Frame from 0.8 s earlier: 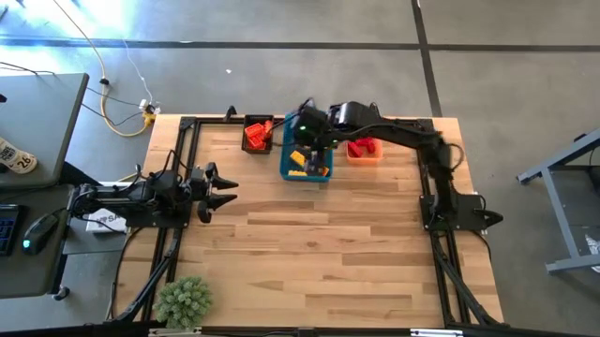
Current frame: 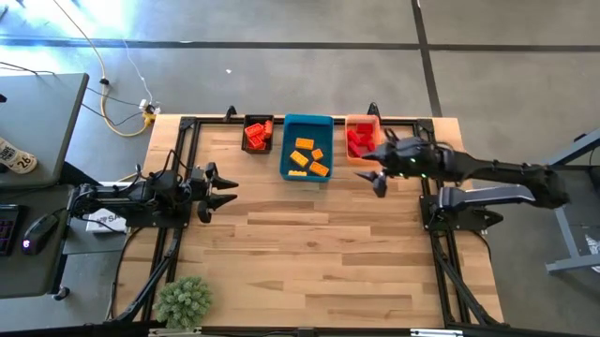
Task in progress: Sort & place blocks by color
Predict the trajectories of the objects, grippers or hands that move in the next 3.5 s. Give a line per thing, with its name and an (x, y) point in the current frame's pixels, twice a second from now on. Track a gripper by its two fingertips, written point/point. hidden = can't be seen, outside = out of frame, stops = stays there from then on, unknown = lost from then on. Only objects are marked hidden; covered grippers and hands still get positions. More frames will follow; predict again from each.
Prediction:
robot's right gripper: (354, 171)/(359, 157) (369, 183)/(372, 170) stops

